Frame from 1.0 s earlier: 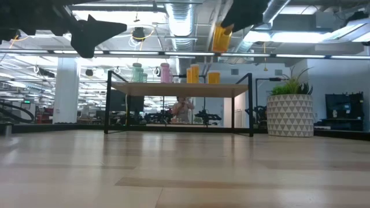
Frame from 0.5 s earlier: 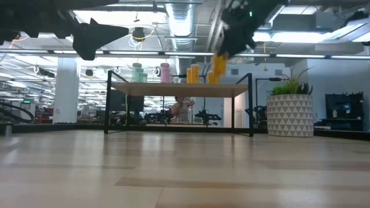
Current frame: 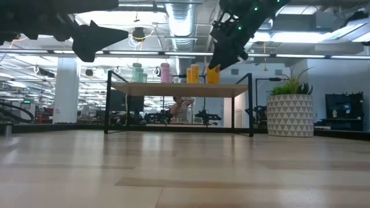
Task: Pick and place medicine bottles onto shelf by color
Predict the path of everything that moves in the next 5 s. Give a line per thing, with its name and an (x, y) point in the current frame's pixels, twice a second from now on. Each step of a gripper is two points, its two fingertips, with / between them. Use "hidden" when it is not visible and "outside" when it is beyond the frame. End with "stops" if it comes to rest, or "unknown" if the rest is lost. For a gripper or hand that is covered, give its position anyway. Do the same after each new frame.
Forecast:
robot's left gripper: (128, 34)/(119, 6) (128, 34)/(119, 6) (128, 34)/(119, 6) (128, 34)/(119, 6) (128, 33)/(118, 3) outside (102, 3)/outside (92, 35)/(92, 35) (93, 45)/(93, 45) stops
robot's right gripper: (211, 70)/(217, 72) (212, 71)/(219, 73) (212, 71)/(219, 73) (212, 52)/(219, 56) outside/(244, 9) outside outside/(300, 4) (292, 40)/(291, 41) (290, 54)/(290, 54) (291, 56)/(290, 57) (291, 56)/(290, 58)

